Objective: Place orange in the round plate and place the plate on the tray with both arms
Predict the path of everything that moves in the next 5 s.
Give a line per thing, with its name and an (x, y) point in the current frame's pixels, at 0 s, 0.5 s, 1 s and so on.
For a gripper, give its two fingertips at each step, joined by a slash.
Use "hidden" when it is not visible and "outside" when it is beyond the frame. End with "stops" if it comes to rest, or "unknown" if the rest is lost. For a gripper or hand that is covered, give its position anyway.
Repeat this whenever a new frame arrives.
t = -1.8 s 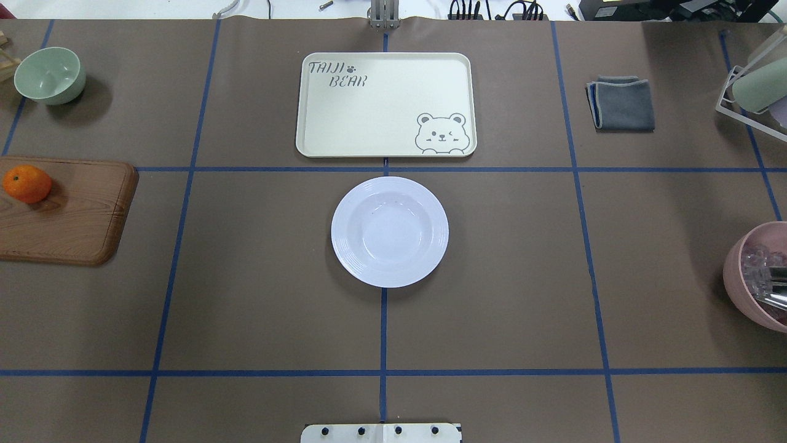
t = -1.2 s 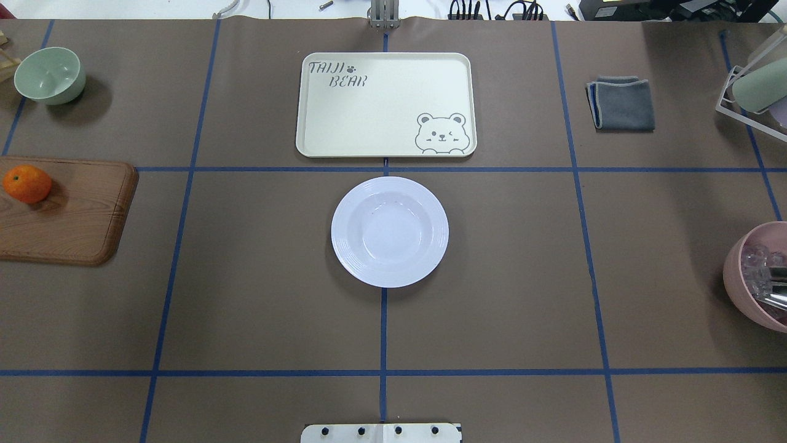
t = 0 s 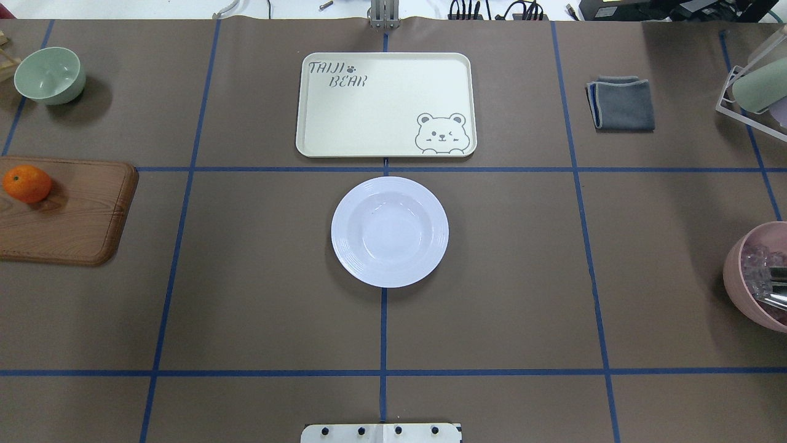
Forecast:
orange: (27, 185) (27, 185) (27, 185) (27, 185) (27, 185) (27, 185) (27, 185) (27, 185) (33, 179) (58, 170) (167, 176)
robot's left gripper: outside outside outside outside outside/(31, 166) (1, 167)/(42, 178) (3, 171)/(44, 181) (11, 175)/(51, 184) (15, 178)/(50, 186) (38, 158)/(71, 163) (131, 137)/(167, 136)

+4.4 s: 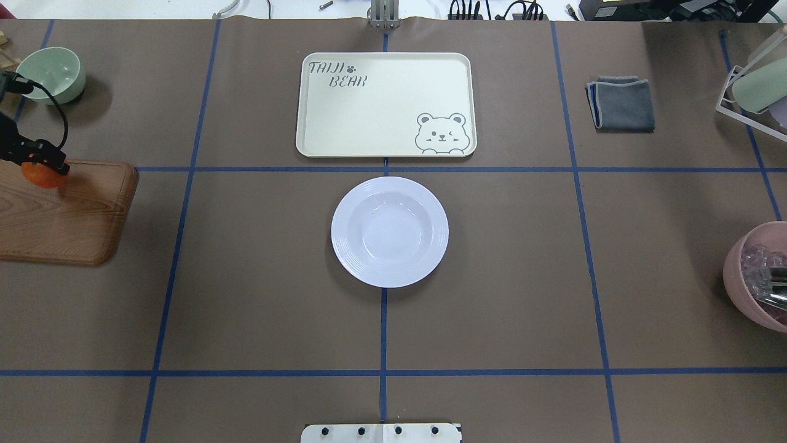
orange: (44, 170) (154, 175) (264, 181) (341, 199) (382, 228) (389, 234) stops
robot's left gripper: (33, 163)/(65, 169) (115, 136)/(151, 136) (248, 162)/(286, 157) (341, 200)/(379, 195) (363, 226)/(400, 222) (370, 231)/(405, 228) (370, 229)/(406, 227) (370, 226)/(410, 223) (358, 214)/(404, 209) (259, 189)/(307, 186) (173, 157)/(222, 155)
robot's right gripper: outside outside outside outside outside outside outside outside (782, 136)/outside (719, 125)/(766, 122) (592, 156)/(632, 163)

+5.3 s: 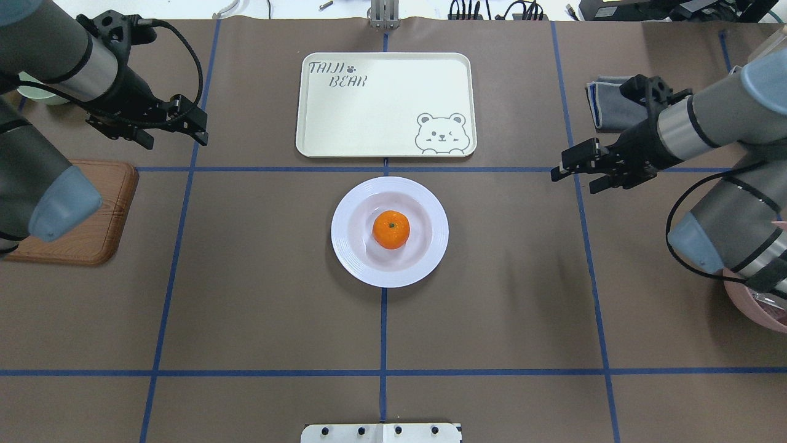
orange: (391, 229) (391, 229) (391, 229) (391, 229) (391, 229) (391, 229) (391, 229) (391, 229) (389, 229) (382, 226) (375, 221)
robot's left gripper: (155, 143)/(204, 140) (120, 128)/(171, 126) (114, 126)/(165, 123) (113, 126)/(163, 123) (112, 125)/(163, 123) (108, 121)/(159, 118) (104, 119)/(156, 115) (104, 117)/(155, 114) (102, 115)/(154, 111) stops
robot's right gripper: (554, 177)/(590, 188) (506, 208)/(538, 223) (487, 216)/(510, 235) (454, 223)/(474, 244) (443, 231)/(463, 251) (432, 223)/(452, 245) (426, 225)/(446, 246) (419, 225)/(438, 246) (416, 229)/(433, 247) (416, 231)/(428, 245) (419, 237)/(420, 238)

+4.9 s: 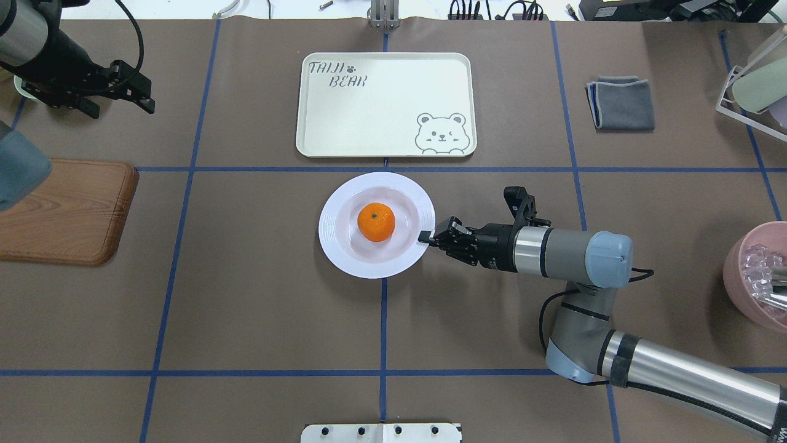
orange: (376, 221) (373, 221) (366, 188) (363, 145) (375, 104) (384, 91) stops
white round plate: (376, 225) (374, 224) (373, 195) (374, 156) (382, 115) (388, 100) stops
robot's left gripper: (99, 111)/(151, 108) (98, 110)/(149, 106) (98, 110)/(149, 106) (95, 107)/(147, 103) (91, 106)/(145, 101) (90, 105)/(144, 100) (90, 105)/(144, 100) (89, 103)/(143, 98) (86, 102)/(141, 96) (85, 102)/(139, 97) (52, 92)/(107, 95)
robot's right gripper: (419, 237)/(421, 238) (416, 233)/(417, 234) (413, 218)/(414, 219) (415, 170)/(415, 172) (411, 130)/(412, 132) (414, 120)/(414, 122) (409, 118)/(410, 119) (407, 118)/(412, 143) (422, 157)/(434, 192) (480, 124)/(511, 144) (606, 81)/(644, 82)

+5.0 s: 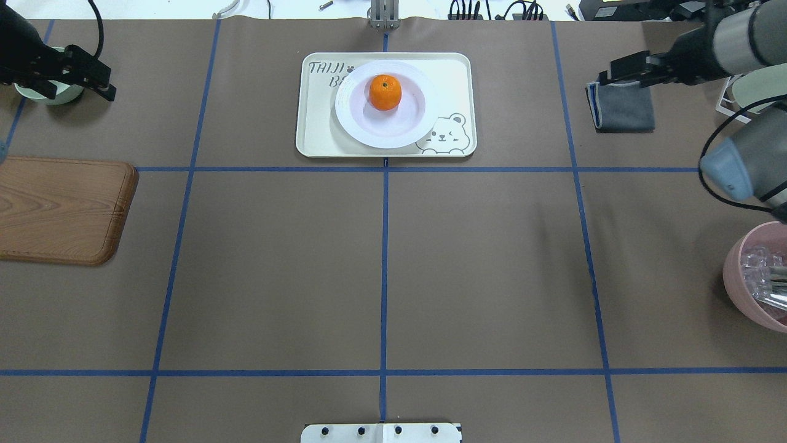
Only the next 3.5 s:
robot's left gripper: (53, 92)/(108, 95) outside/(5, 105) outside outside outside stops
robot's right gripper: (605, 81)/(643, 82) (739, 87)/(779, 72) outside outside outside stops

